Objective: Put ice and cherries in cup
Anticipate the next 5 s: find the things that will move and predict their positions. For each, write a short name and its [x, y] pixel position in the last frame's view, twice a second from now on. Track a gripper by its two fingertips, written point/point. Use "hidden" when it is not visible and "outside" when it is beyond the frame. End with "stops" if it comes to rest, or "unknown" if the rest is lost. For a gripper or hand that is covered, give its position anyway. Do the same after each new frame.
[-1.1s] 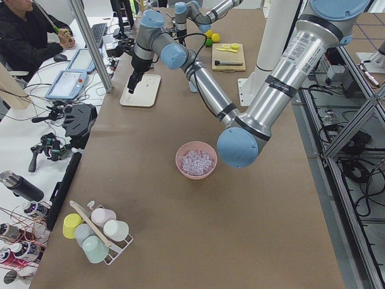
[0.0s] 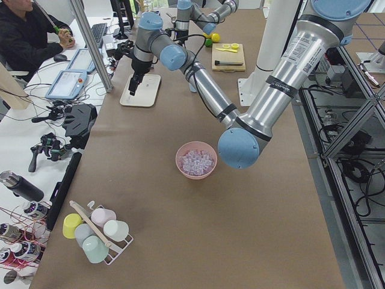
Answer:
robot's left gripper: [132, 95]/[139, 83] [131, 97]/[138, 85] [130, 99]/[137, 87] [130, 100]/[137, 87] [131, 100]/[137, 87] [129, 107]/[136, 93] [135, 141]/[143, 124] [145, 176]/[151, 157] [156, 197]/[159, 176] [162, 201]/[164, 179] [165, 205]/[166, 182]
robot's right gripper: [181, 61]/[180, 61] [189, 74]/[189, 73] [196, 80]/[195, 79] [197, 78]/[196, 78] [197, 77]/[194, 73] [189, 60]/[186, 56] [179, 42]/[176, 37] [177, 28]/[173, 23] [182, 16]/[179, 11] [187, 6]/[186, 1] [191, 2]/outside

